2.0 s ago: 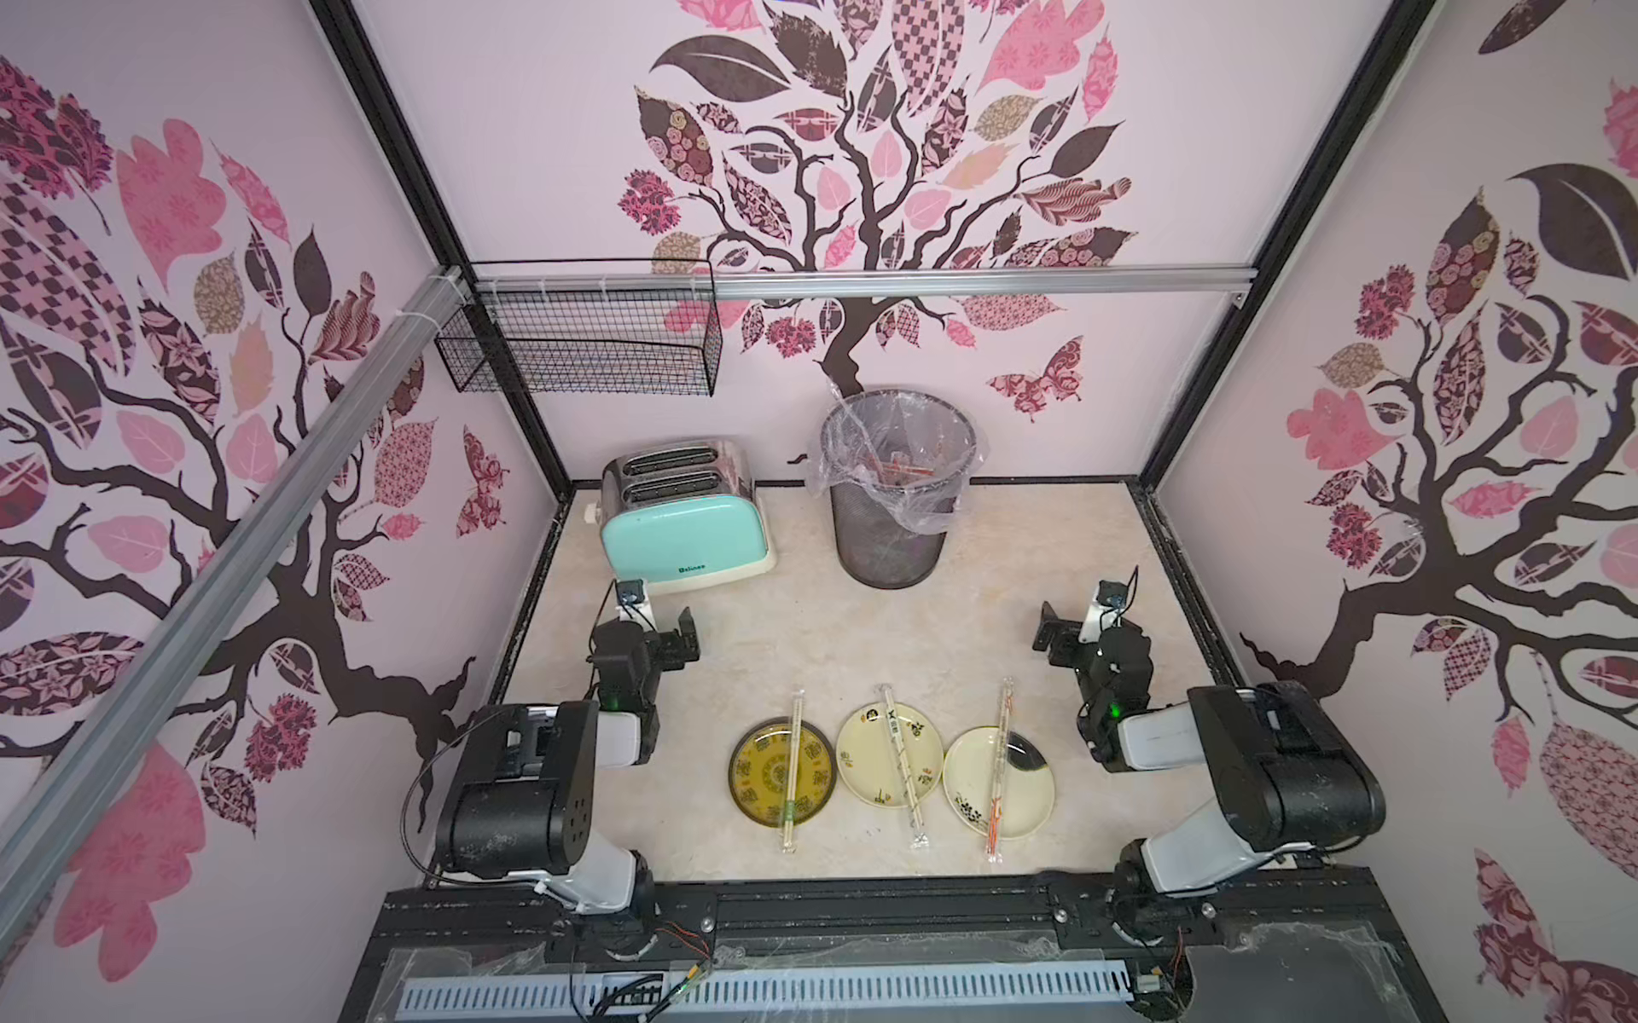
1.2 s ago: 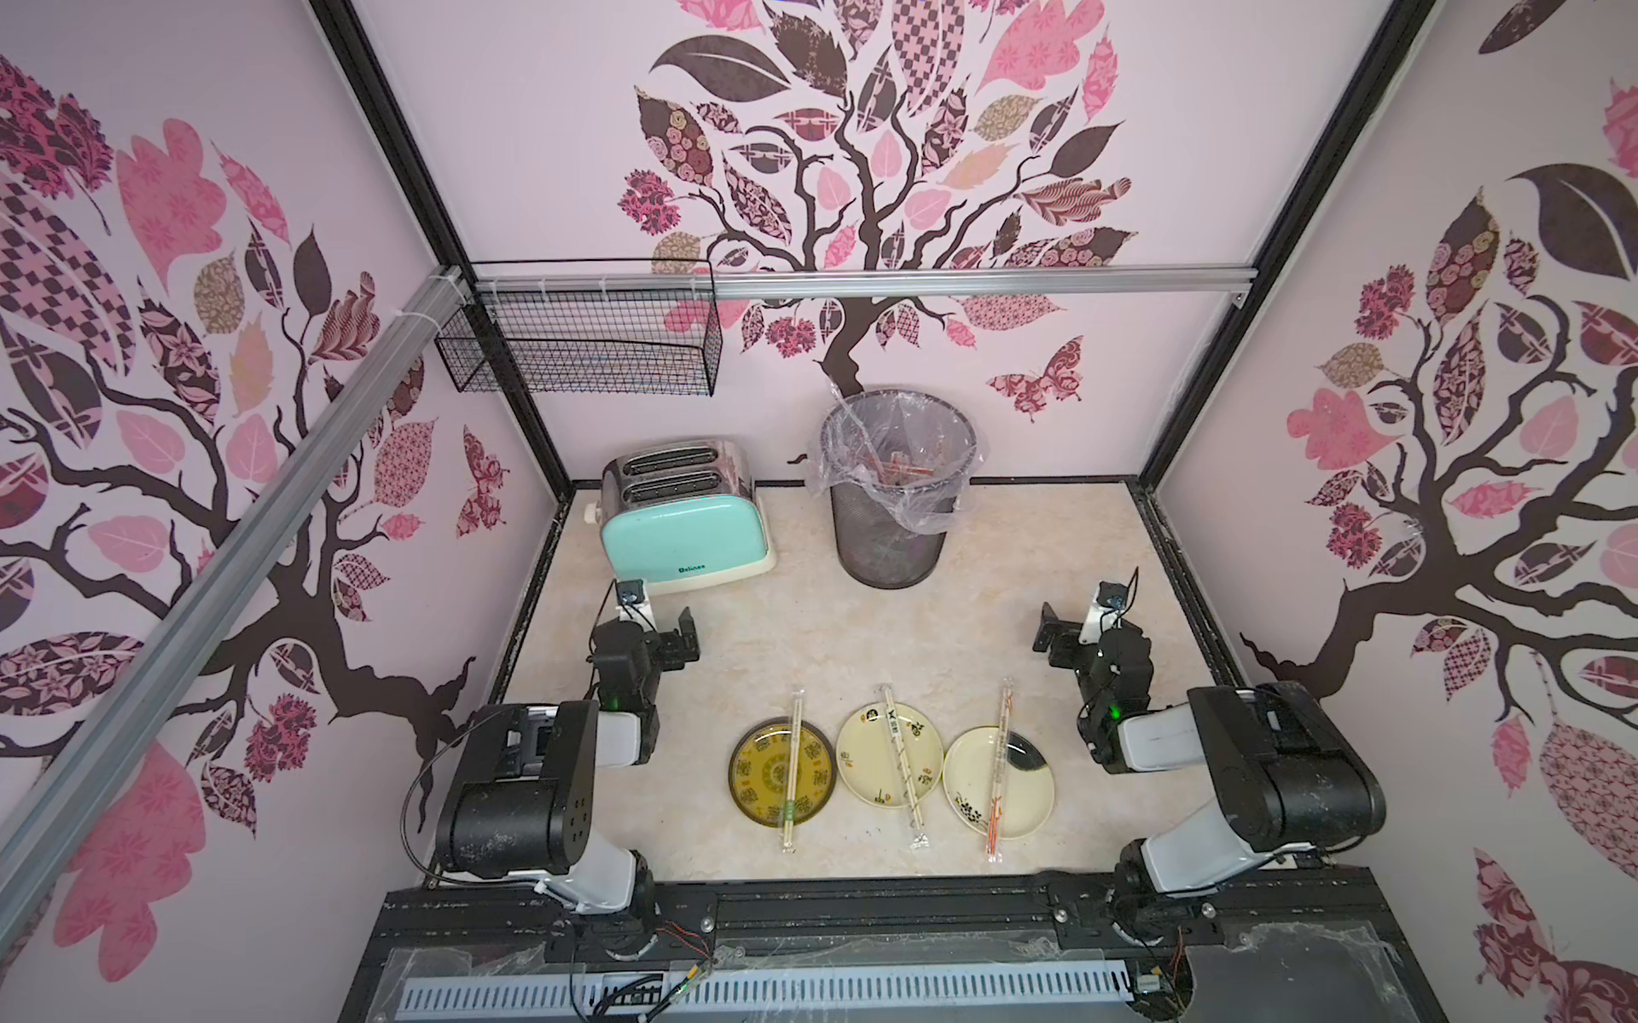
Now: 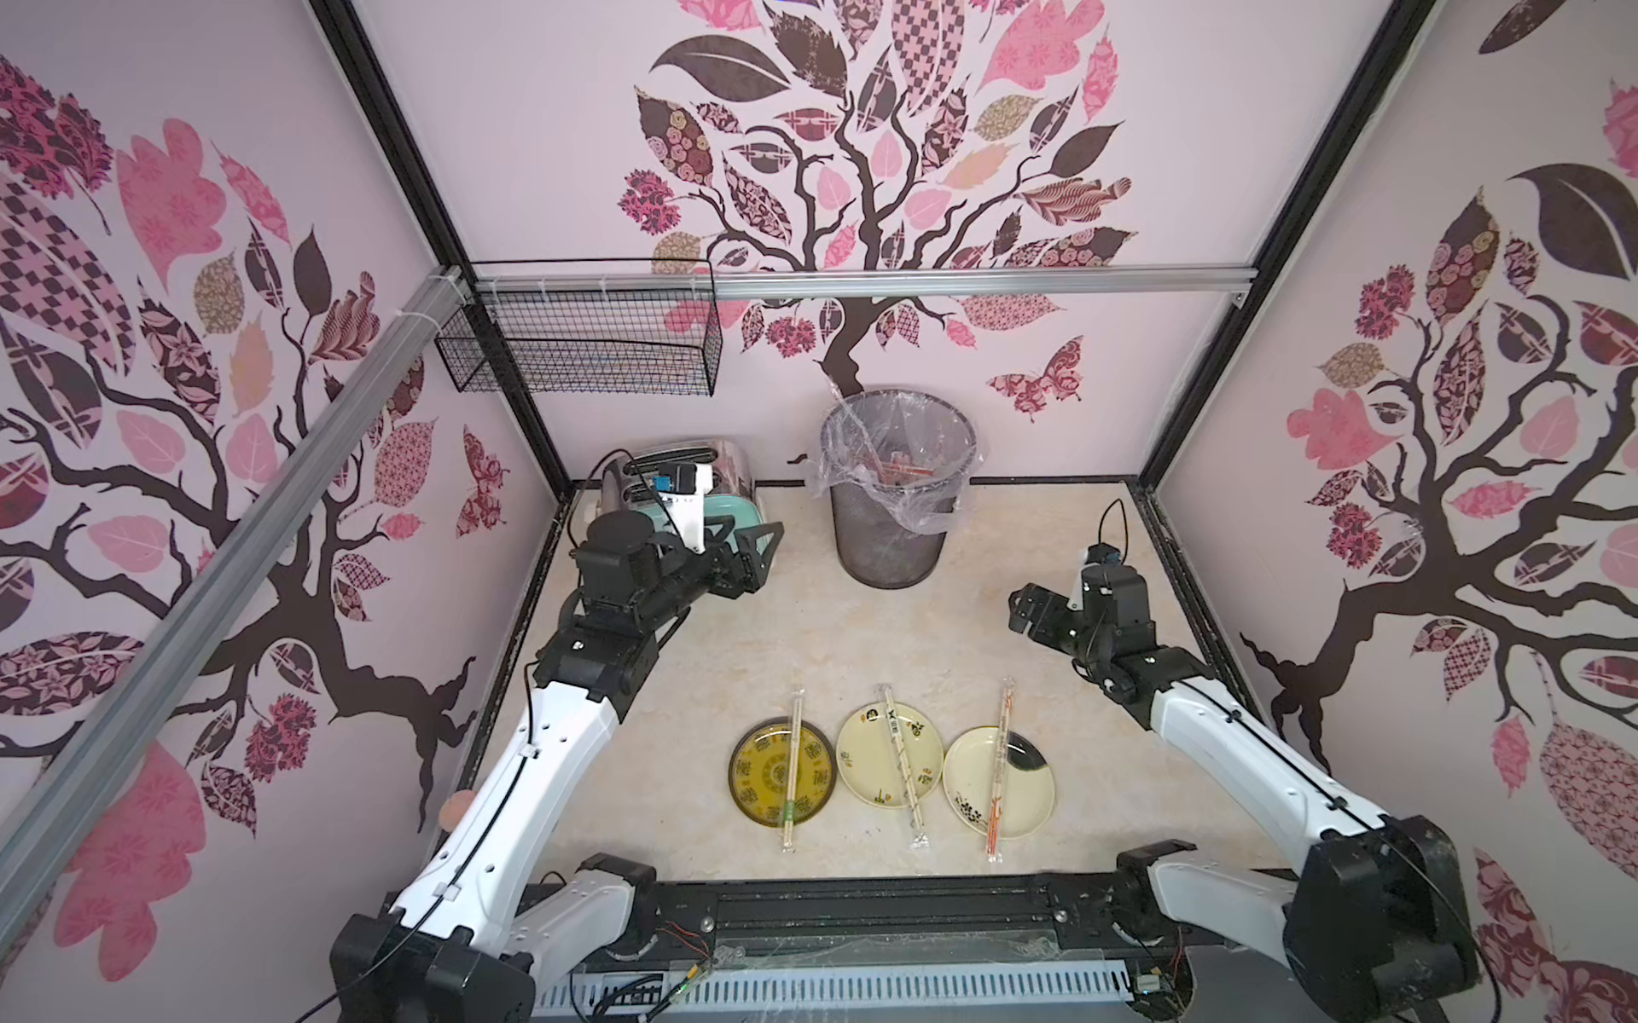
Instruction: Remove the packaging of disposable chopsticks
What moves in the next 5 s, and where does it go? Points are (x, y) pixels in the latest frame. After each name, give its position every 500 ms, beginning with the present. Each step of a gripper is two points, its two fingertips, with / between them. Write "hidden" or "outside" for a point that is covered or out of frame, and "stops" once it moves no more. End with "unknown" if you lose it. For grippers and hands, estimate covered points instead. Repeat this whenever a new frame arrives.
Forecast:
pair of bamboo chopsticks: (998, 770) (998, 770) (998, 770) (1000, 770) (1005, 769) (1001, 741) (960, 654) (900, 614) (881, 620) (876, 614) (870, 608)
clear wrapper with red print: (998, 772) (998, 772) (998, 772) (1000, 772) (1005, 772) (1001, 744) (960, 657) (900, 617) (881, 625) (876, 621) (870, 616)
robot's left gripper: (739, 520)/(783, 528) (841, 620)/(862, 647) (842, 634)/(862, 660) (850, 648)/(868, 675) (848, 653)/(867, 678) (848, 655)/(868, 680) (814, 608)/(850, 634) (802, 569)/(836, 586) (876, 581)/(890, 596) (887, 583)/(887, 583) (872, 560)/(872, 560)
robot's right gripper: (1013, 598)/(1064, 619) (1005, 669)/(1044, 684) (1018, 734)/(1044, 743) (1000, 753)/(1022, 761) (997, 771)/(1009, 775) (1000, 761)/(1004, 763) (941, 645)/(943, 645) (879, 618)/(881, 617) (866, 639)/(867, 637) (862, 647)/(862, 644) (869, 664)/(870, 648)

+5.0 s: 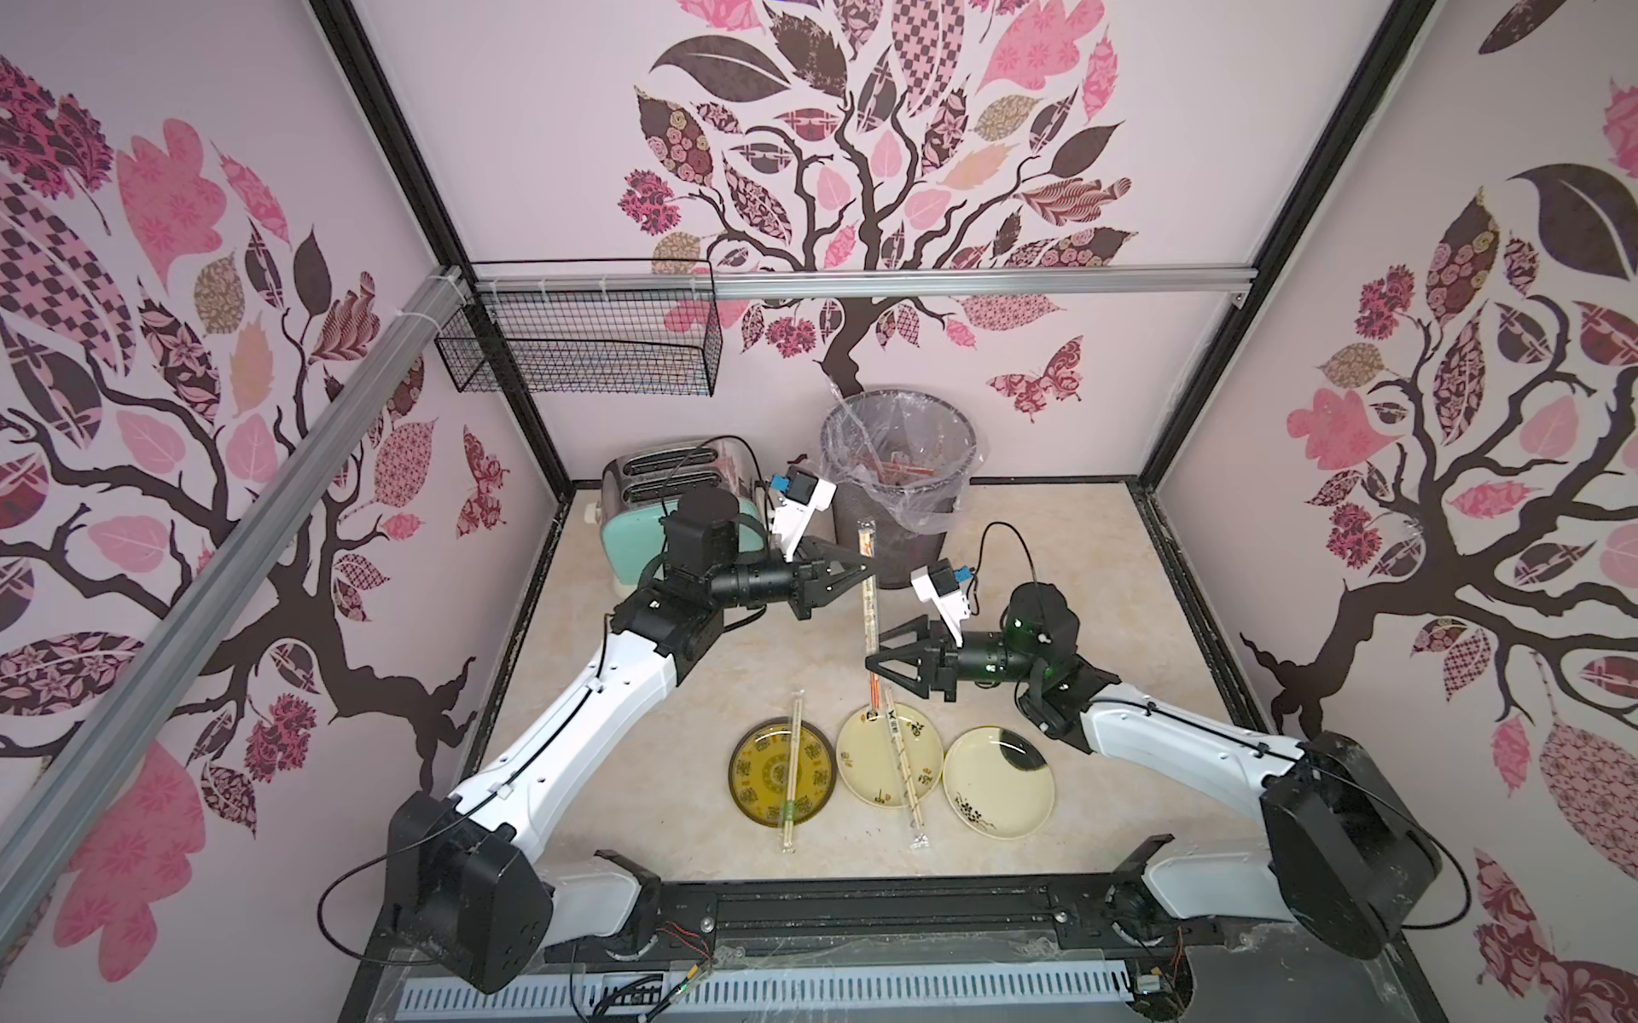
pair of bamboo chopsticks: (870, 609) (863, 601) (865, 604) (869, 611) (873, 598) (875, 589) (875, 591) (875, 591) (874, 589) (871, 580) (873, 573)
robot's left gripper: (874, 563)/(875, 563) (865, 552)/(866, 552) (871, 555)/(871, 555) (877, 565)/(877, 566) (882, 614)/(885, 617) (868, 583)/(881, 596) (864, 520)/(884, 536) (880, 535)/(886, 542) (890, 555)/(890, 556) (883, 593)/(885, 595) (876, 599)/(883, 607)

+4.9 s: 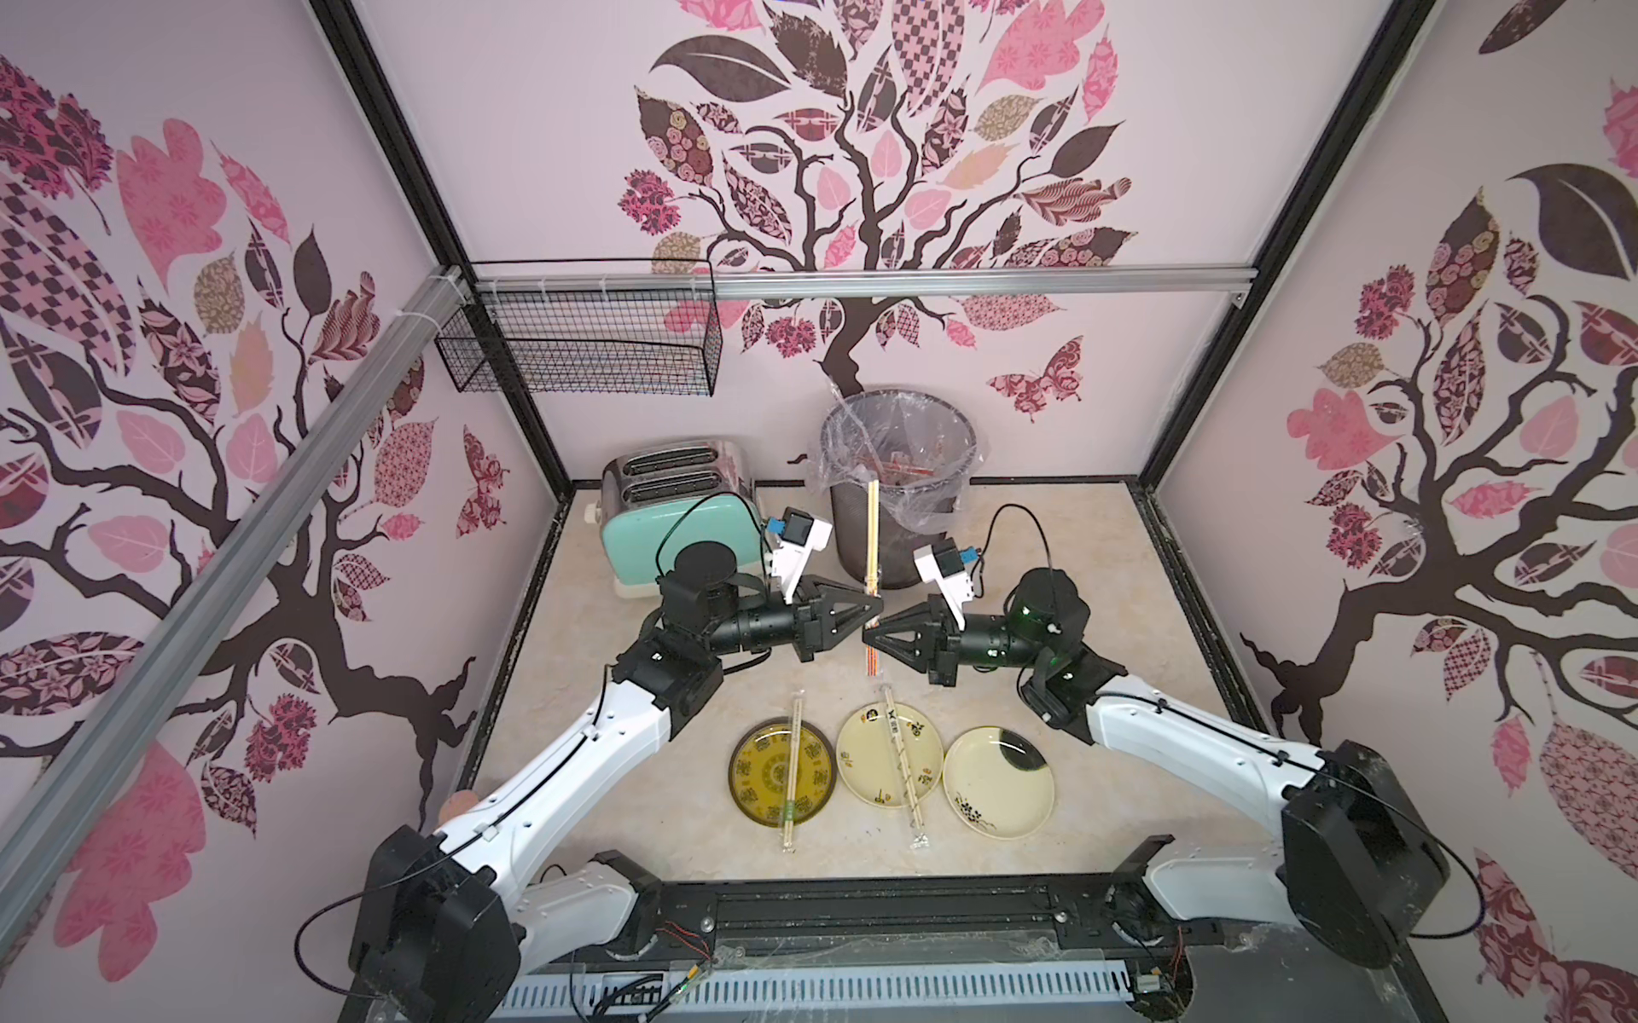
pair of bamboo chopsticks: (873, 573) (875, 573) (875, 571) (875, 562) (867, 556) (863, 547) (856, 549) (836, 566) (822, 572) (806, 564) (802, 563)
clear wrapper with red print: (873, 627) (875, 620) (875, 619) (871, 619) (862, 623) (858, 616) (853, 612) (836, 621) (826, 626) (815, 622) (812, 620)
robot's left gripper: (879, 601)/(883, 606) (869, 541)/(885, 559) (883, 561)/(883, 561) (881, 576)/(883, 578) (873, 588)/(876, 591) (867, 590)/(875, 597) (845, 528)/(862, 541) (845, 532)/(854, 539) (842, 539)/(842, 539) (814, 521)/(814, 521) (810, 522)/(811, 523)
robot's right gripper: (864, 633)/(864, 631) (867, 635)/(867, 632) (868, 631)/(868, 628) (859, 623)/(859, 620) (853, 618)/(853, 616) (848, 613)/(848, 611) (844, 611)/(845, 608) (826, 632)/(826, 630) (822, 640)/(822, 634) (828, 681)/(828, 680) (831, 687)/(834, 676)

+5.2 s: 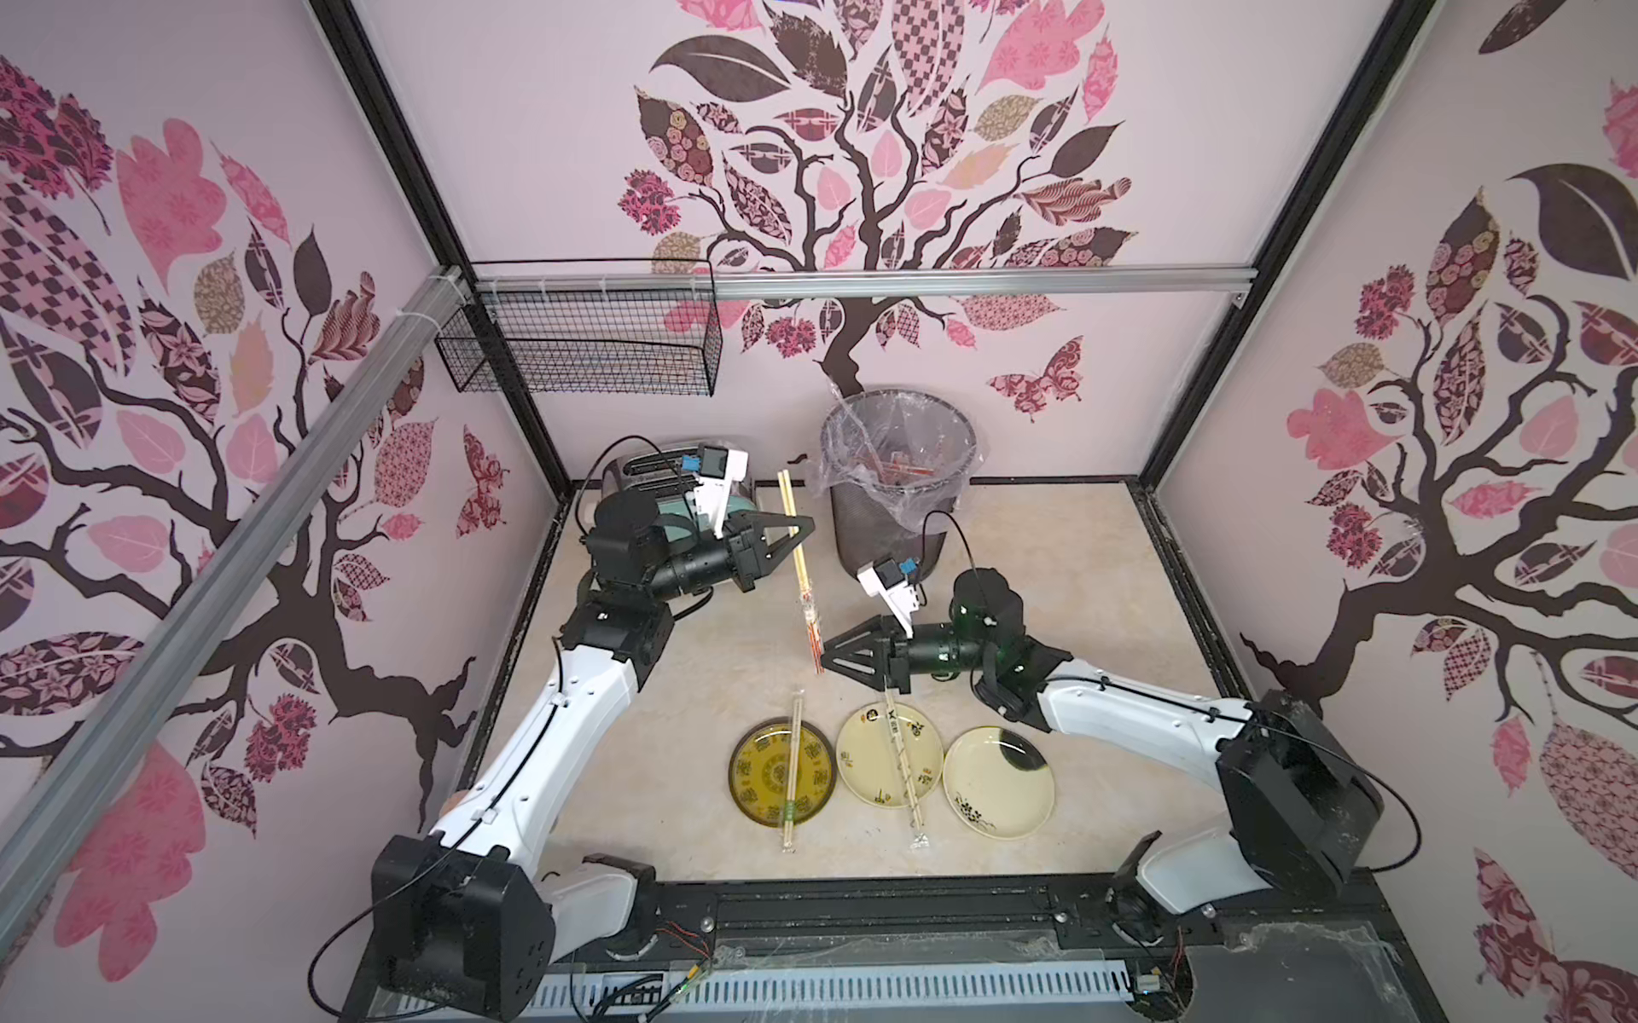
clear wrapper with red print: (811, 619) (812, 626) (817, 641) (823, 659) (826, 669) (827, 673) (827, 677) (820, 678) (828, 698) (819, 700) (814, 698)
robot's right gripper: (820, 662)/(823, 651) (814, 673)/(814, 671) (822, 698)/(823, 698) (829, 707)/(833, 695) (816, 666)/(818, 663) (831, 696)/(832, 694) (819, 672)/(824, 661) (813, 671)/(813, 670) (819, 687)/(820, 686) (812, 684)/(816, 673) (807, 675)/(808, 675)

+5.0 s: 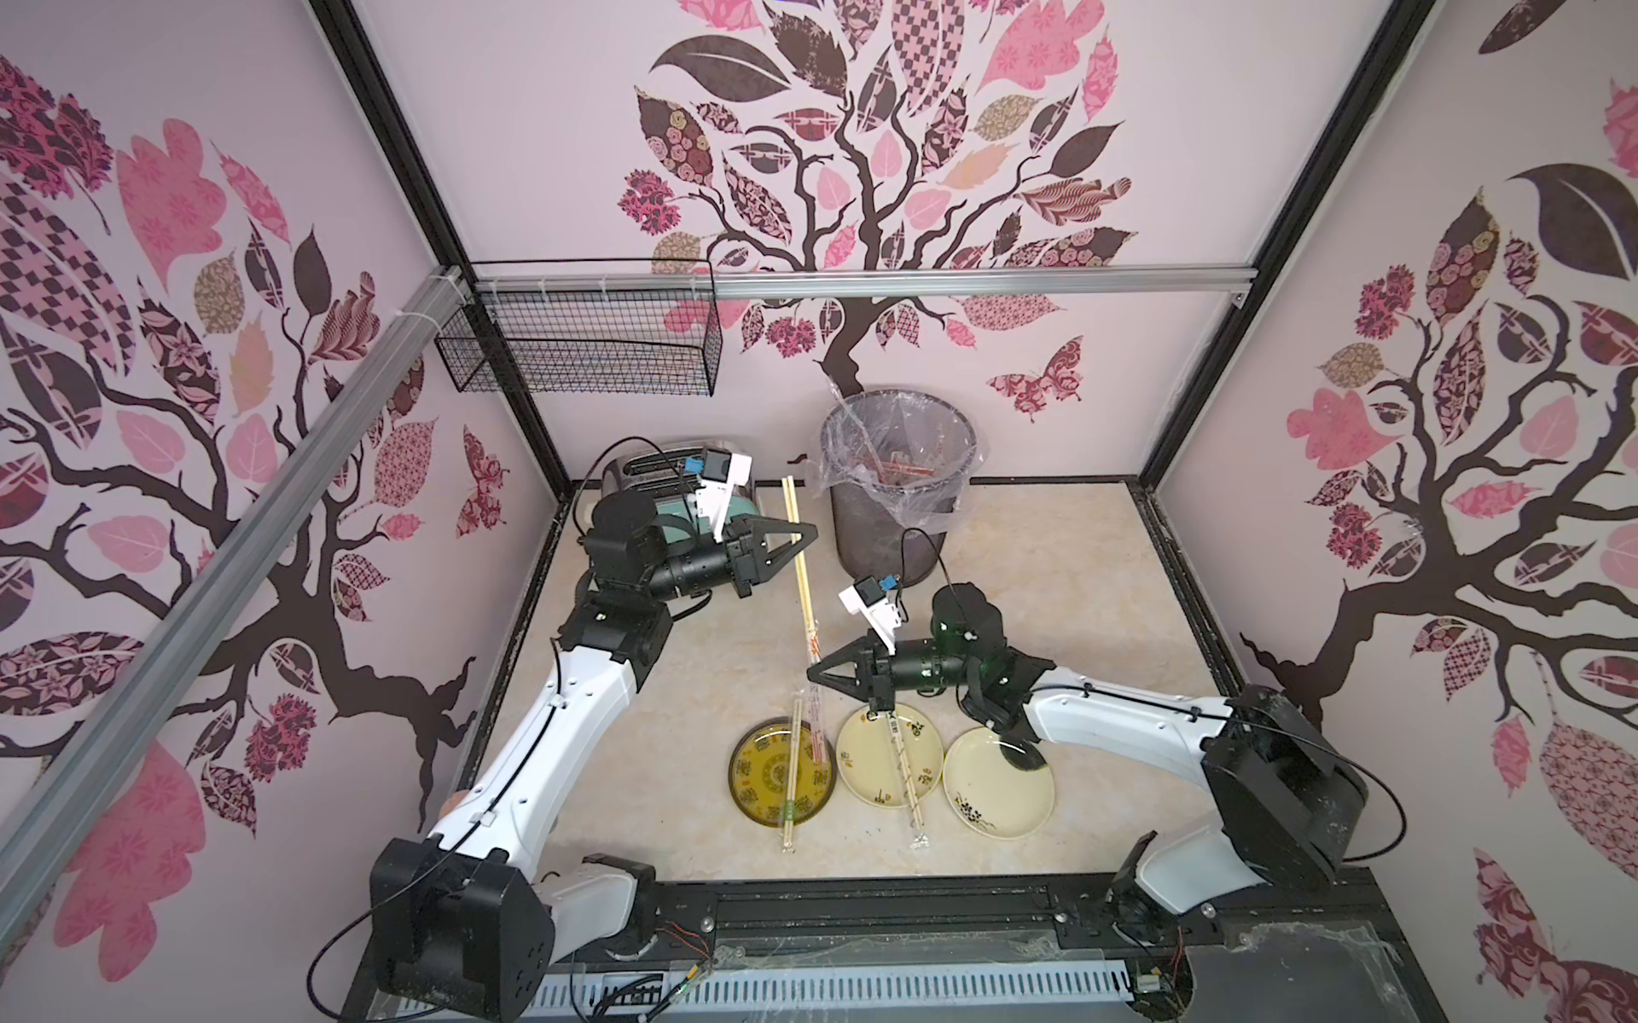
clear wrapper with red print: (814, 698) (846, 705) (877, 569) (895, 402) (899, 383) (897, 438) (898, 462) stops
robot's right gripper: (807, 675)/(808, 675) (840, 708)/(840, 708) (862, 560)/(863, 560) (893, 354)/(894, 354) (897, 382)/(898, 381) (887, 434)/(888, 434) (879, 454)/(895, 451) (876, 422)/(905, 415) (890, 395)/(928, 386) (924, 504)/(956, 494) (829, 614)/(845, 594)

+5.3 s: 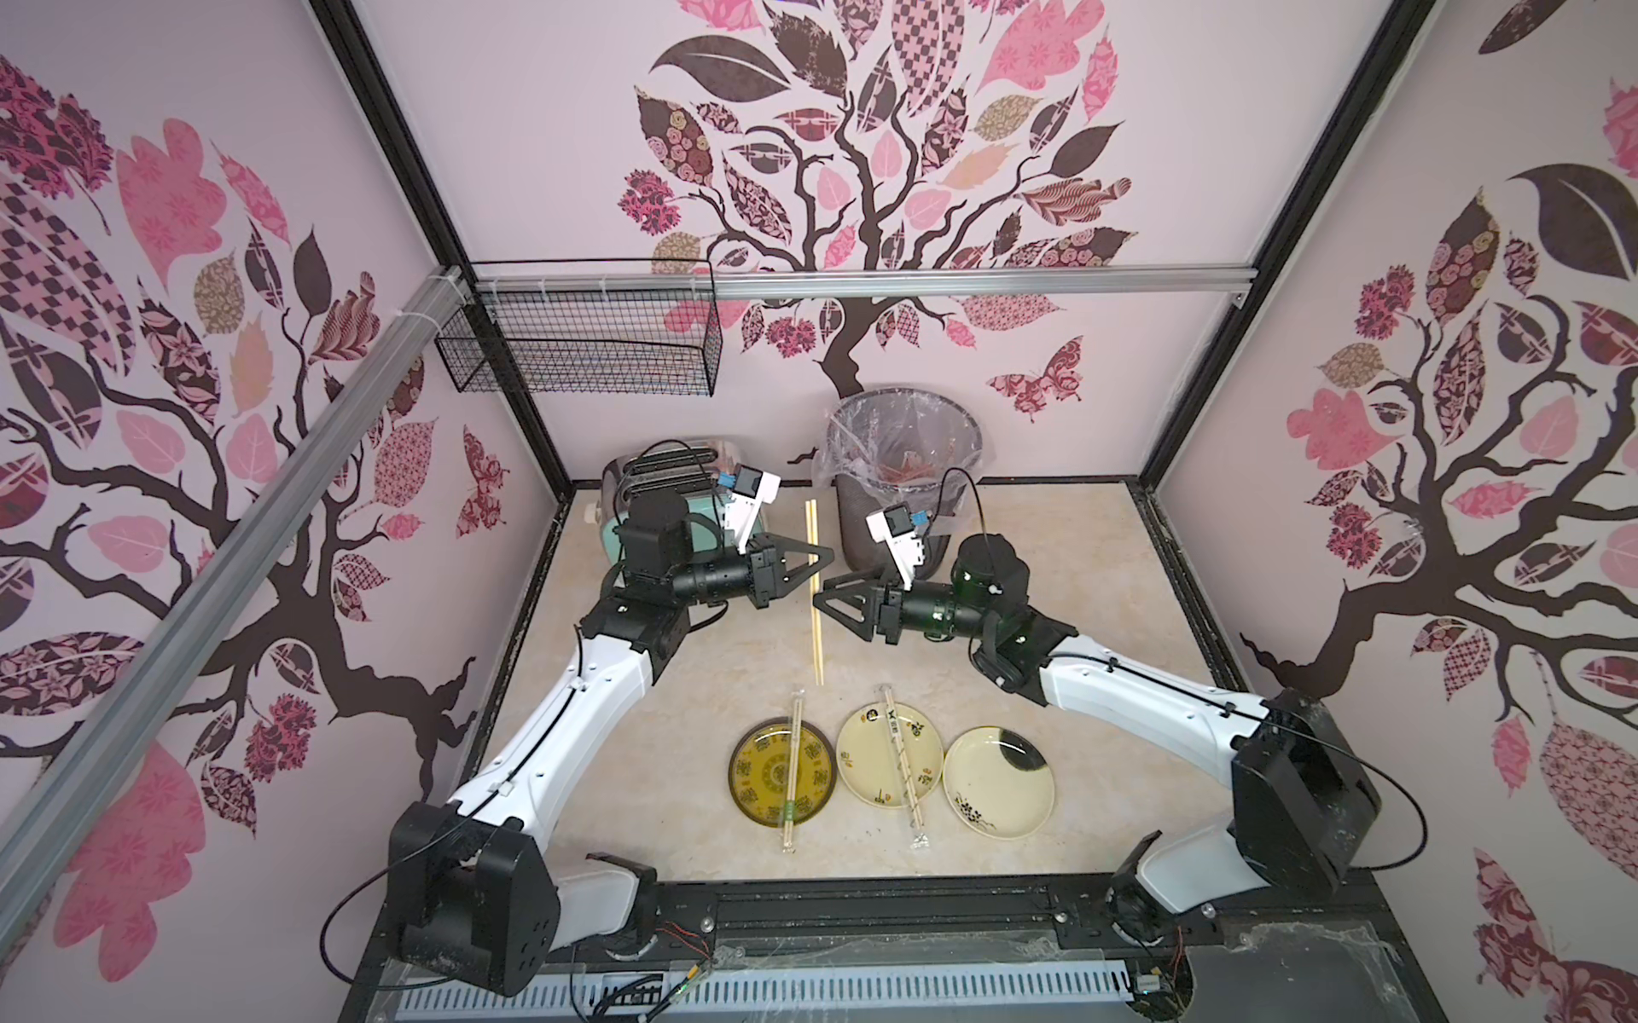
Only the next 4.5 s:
pair of bamboo chopsticks: (814, 593) (814, 593) (816, 593) (827, 593) (893, 638) (993, 721) (1006, 775) stops
robot's right gripper: (813, 601)/(822, 588) (807, 597)/(811, 591) (805, 599)/(806, 597) (814, 598)/(815, 596) (894, 625)/(897, 624) (987, 721)/(990, 722) (997, 773)/(1001, 774) stops

